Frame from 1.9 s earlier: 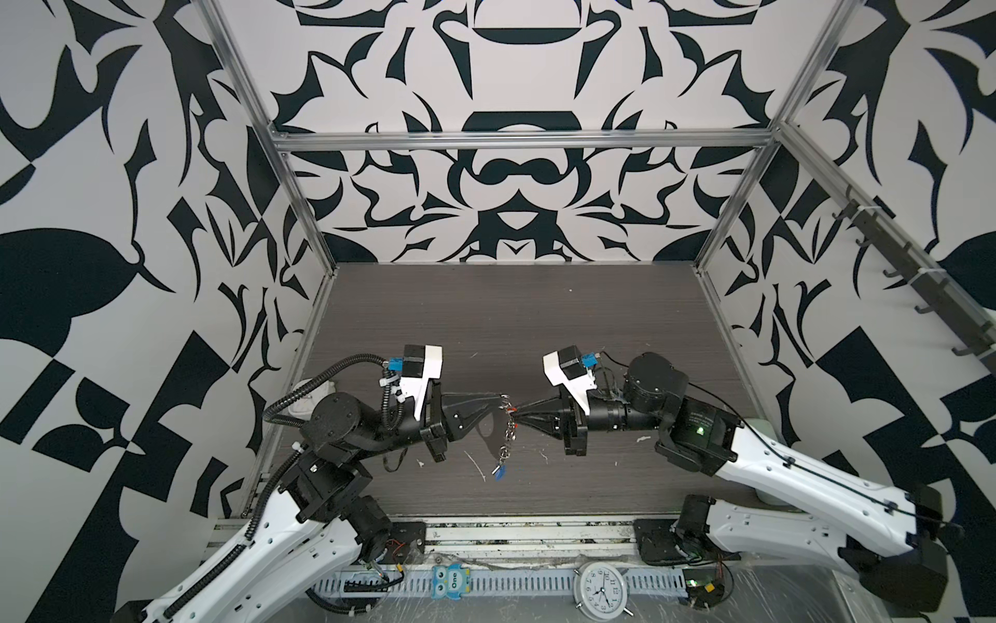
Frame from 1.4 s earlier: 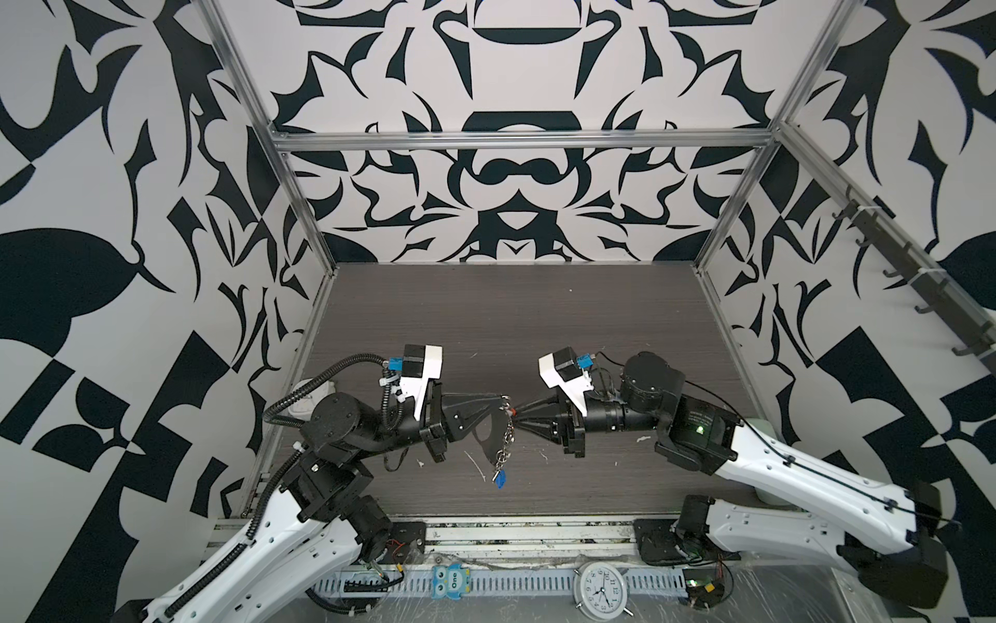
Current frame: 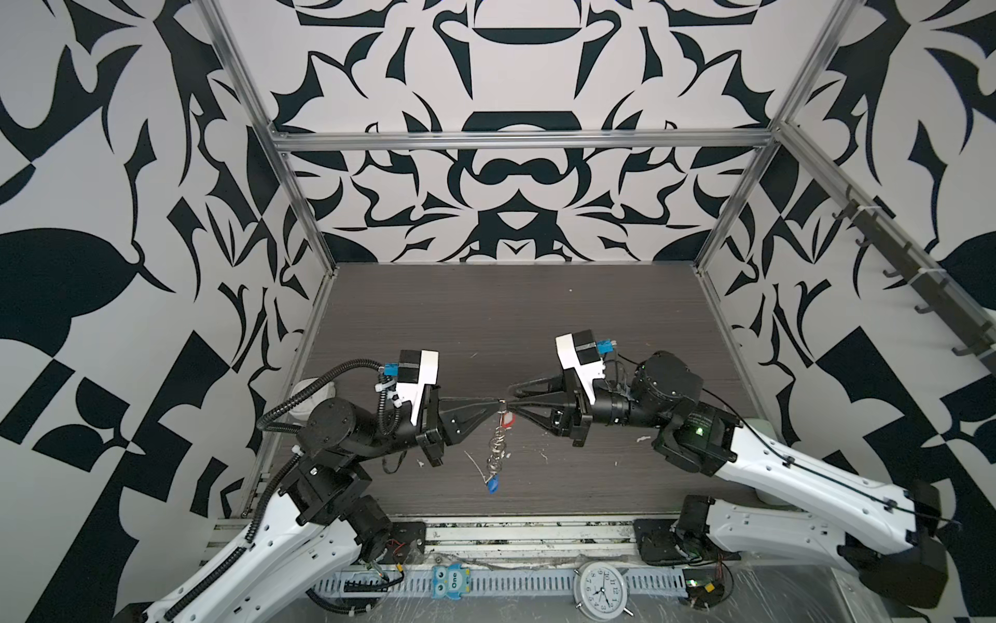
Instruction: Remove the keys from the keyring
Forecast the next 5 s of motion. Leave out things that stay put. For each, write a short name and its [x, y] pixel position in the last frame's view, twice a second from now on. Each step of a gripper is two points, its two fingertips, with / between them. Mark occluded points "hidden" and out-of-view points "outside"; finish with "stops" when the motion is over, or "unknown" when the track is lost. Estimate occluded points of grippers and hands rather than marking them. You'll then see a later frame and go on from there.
key with blue tag: [492, 484] [492, 473] [502, 480] [518, 487] [507, 486] [500, 487] [515, 484] [507, 484] [502, 483] [482, 495] [487, 488]
robot's left gripper: [499, 403]/[499, 404] [499, 400]/[499, 401] [496, 400]/[498, 410] [503, 406]/[507, 417] [508, 417]/[511, 424] [509, 422]/[510, 425] [504, 425]/[504, 425] [501, 422]/[501, 423] [499, 417]/[500, 418] [497, 409]/[498, 409] [499, 409]/[499, 409]
robot's right gripper: [507, 405]/[507, 391] [505, 405]/[505, 401] [510, 414]/[510, 414] [517, 422]/[517, 422] [517, 424]/[517, 423] [513, 423]/[513, 423] [515, 425]/[517, 404] [515, 438]/[514, 406] [512, 427]/[511, 426] [507, 425]/[507, 424] [502, 427]/[502, 422]

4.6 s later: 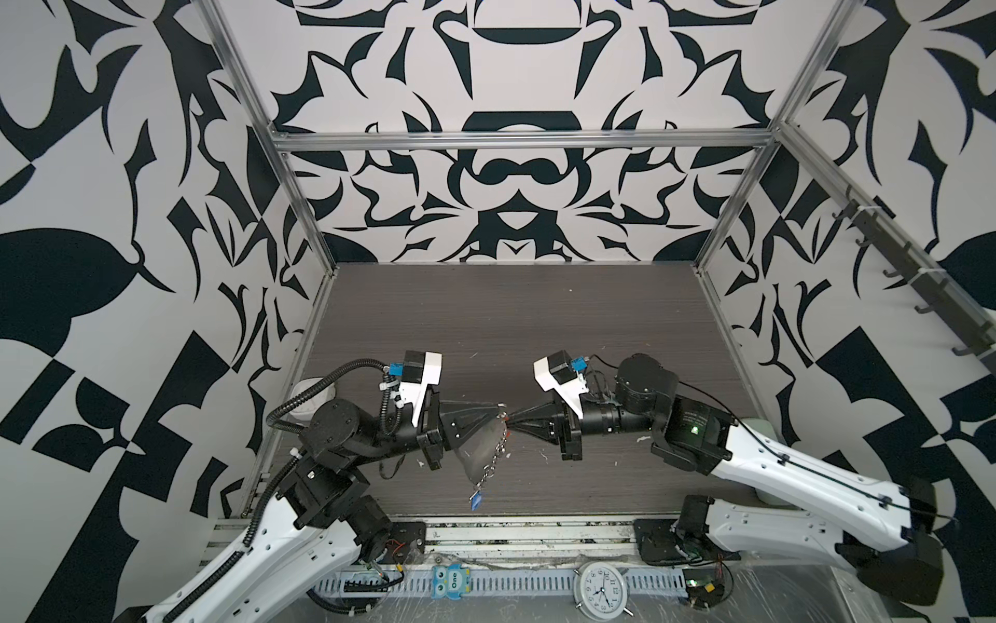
metal keyring plate with small rings: [482, 445] [495, 442] [492, 450] [495, 450] [502, 442] [508, 449] stops
key with red tag: [506, 421] [507, 422] [507, 428] [507, 431] [507, 430] [513, 432] stops
key with blue tag: [476, 498] [490, 486] [475, 512] [484, 508] [501, 477] [501, 494] [523, 498] [517, 496] [511, 494] [504, 492] [514, 489]
robot's left gripper: [498, 408]/[499, 409] [499, 410]/[499, 411] [498, 416]/[498, 417] [499, 416]/[499, 417] [499, 415]/[499, 416] [497, 411]/[499, 423] [501, 410]/[506, 422] stops
robot's right gripper: [505, 425]/[505, 425] [504, 435]/[505, 418] [514, 426]/[514, 400] [507, 417]/[507, 404] [502, 417]/[502, 411] [508, 420]/[508, 419] [513, 426]/[513, 425] [516, 426]/[517, 426] [516, 425]/[516, 424] [513, 423]/[513, 423] [509, 425]/[510, 413]

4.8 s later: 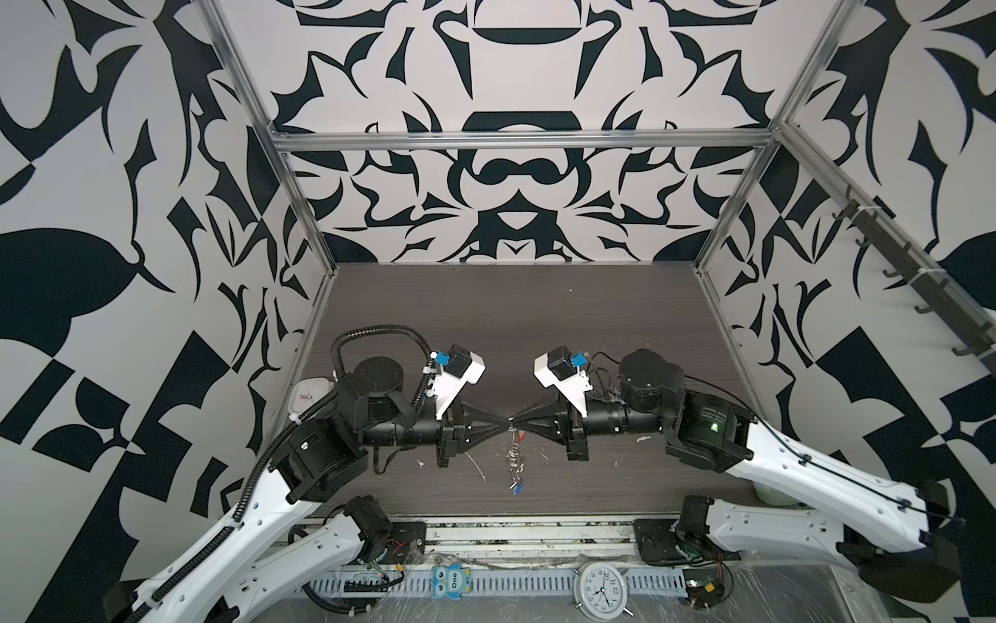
metal keyring plate with small rings: [515, 450] [508, 452] [503, 450] [500, 445] [492, 437] [487, 432] [504, 439] [500, 439] [498, 437] [500, 433] [506, 434]
key with red tag: [520, 435] [512, 437] [510, 434] [509, 430] [506, 429] [502, 427] [506, 422] stops
key with blue tag: [517, 487] [511, 492] [505, 487] [499, 480] [482, 472] [479, 468] [520, 478] [495, 483] [507, 480] [507, 470] [514, 472]
robot's left gripper: [509, 426]/[509, 426] [500, 427]/[500, 428] [498, 425]/[498, 426] [496, 421]/[496, 422] [495, 410]/[495, 410] stops
robot's right gripper: [512, 423]/[512, 423] [515, 427]/[518, 398] [513, 442]/[512, 412] [509, 429]/[509, 428] [505, 429]/[505, 427] [498, 429]/[498, 427] [527, 428]/[527, 399] [505, 406]/[508, 385] [506, 405]/[506, 393] [504, 409]/[504, 398] [504, 404]/[504, 403]

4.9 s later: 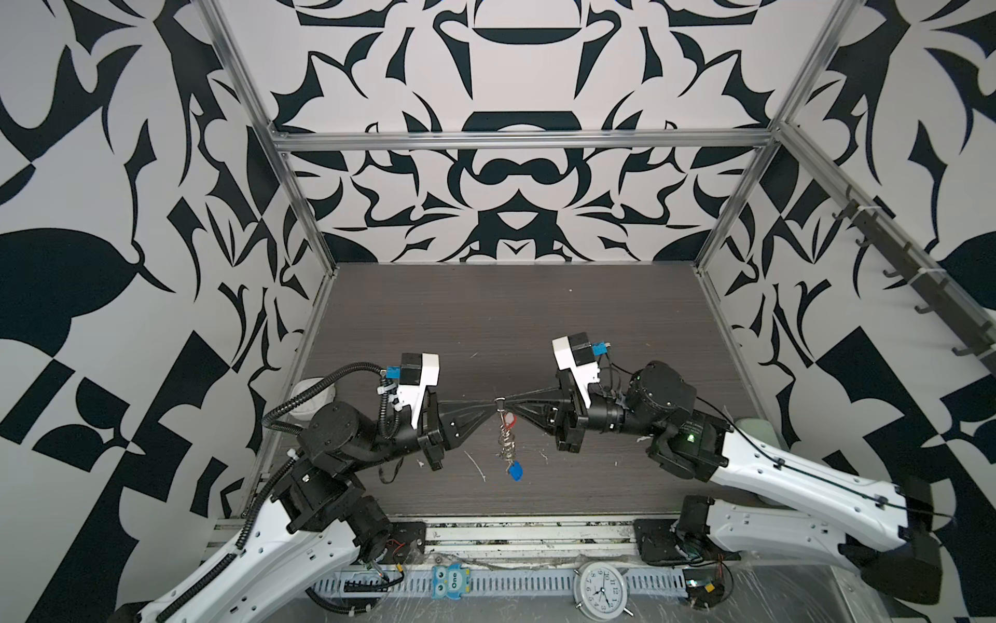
metal keyring plate with small rings: [506, 433] [506, 438] [506, 442] [509, 442] [504, 440] [501, 438] [498, 435] [488, 431] [485, 416] [491, 421] [495, 431]
key with blue tag: [515, 470] [510, 477] [508, 482] [511, 477] [500, 477] [501, 476] [497, 473] [490, 470] hidden hidden [458, 464]
robot's right gripper: [504, 404]/[504, 403] [509, 409]/[509, 408] [512, 414]/[512, 414] [513, 416]/[513, 415] [517, 420]/[519, 398] [513, 429]/[514, 403] [508, 419]/[509, 409] [508, 416]/[509, 415] [496, 423]/[496, 422] [496, 424]/[496, 422] [513, 442]/[516, 415]

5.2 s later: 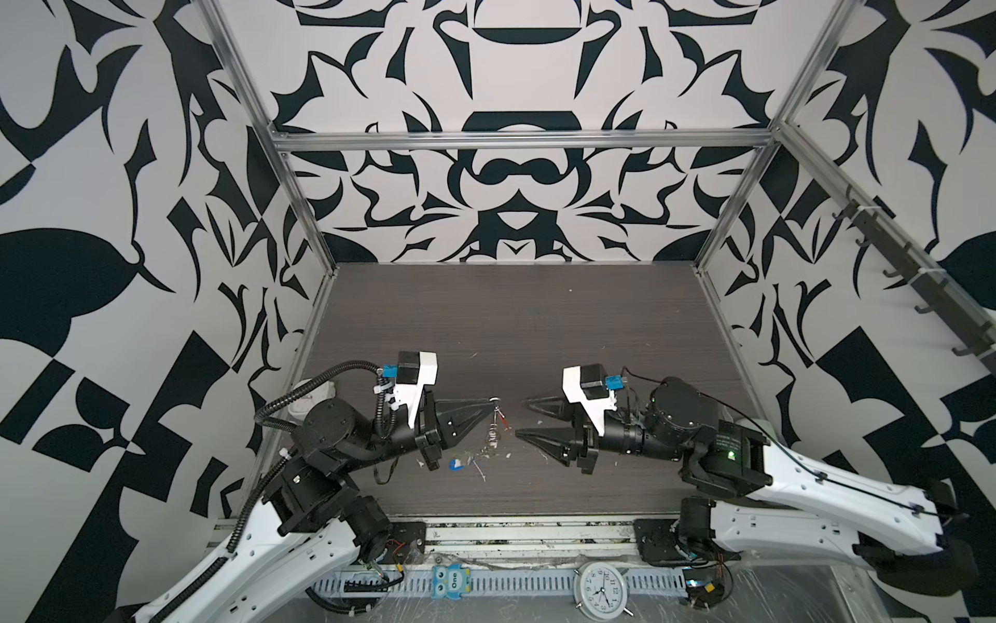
metal keyring plate with small rings: [493, 428] [504, 444] [504, 444] [502, 442] [500, 443] [509, 444] stops
key with red tag: [503, 419] [504, 427] [505, 428] [506, 429] [508, 433] [516, 435] [517, 436] [518, 436] [521, 434] [517, 430] [514, 428]
key with blue tag: [458, 464] [529, 492] [517, 492] [508, 478] [497, 472] [510, 477] [508, 481] [506, 484] [513, 486] [507, 472] [507, 478]
robot's left gripper: [494, 404]/[494, 404] [497, 410]/[497, 411] [498, 410]/[498, 411] [498, 410]/[498, 411] [498, 411]/[498, 413] [495, 405]/[499, 419] [504, 412]/[508, 423] [507, 415]/[510, 421] [508, 419]/[509, 419] stops
robot's right gripper: [516, 432]/[519, 405] [501, 420]/[505, 397] [502, 414]/[504, 402] [501, 418]/[502, 410] [502, 414]/[502, 414] [512, 420]/[512, 420] [513, 423]/[513, 423] stops

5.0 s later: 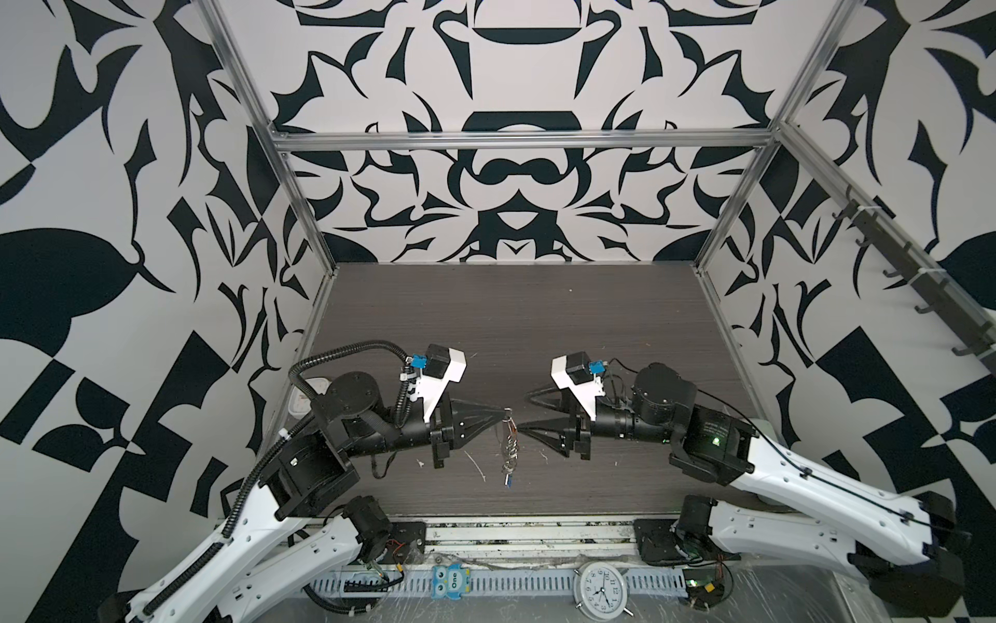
metal keyring plate with small rings: [509, 441] [509, 442] [508, 438] [498, 432] [499, 438] [502, 428] [485, 431] [484, 426] [483, 415] [485, 402] [492, 389]
key with red tag: [514, 428] [515, 428] [514, 427] [511, 427] [494, 427] [490, 424] [537, 387] [557, 417] [558, 422] [557, 422] hidden
key with blue tag: [507, 478] [512, 481] [512, 476] [503, 453] hidden [504, 453] [485, 463] [484, 463] hidden hidden hidden
robot's left gripper: [504, 412]/[505, 413] [505, 412]/[505, 413] [505, 412]/[505, 413] [503, 411]/[503, 412] [501, 404]/[501, 405] [495, 401]/[495, 402] [485, 401]/[486, 402] [483, 398]/[483, 398] [482, 390]/[483, 391] [483, 377]/[483, 377] [483, 377]/[484, 378]
robot's right gripper: [518, 427]/[523, 399] [523, 428]/[526, 398] [511, 436]/[514, 408] [511, 422]/[511, 418] [497, 421]/[497, 420] [488, 417]/[488, 416] [542, 375]/[543, 374] [560, 416]/[561, 415] [548, 395]/[564, 387] [503, 421]/[517, 390] [483, 399]/[492, 383]

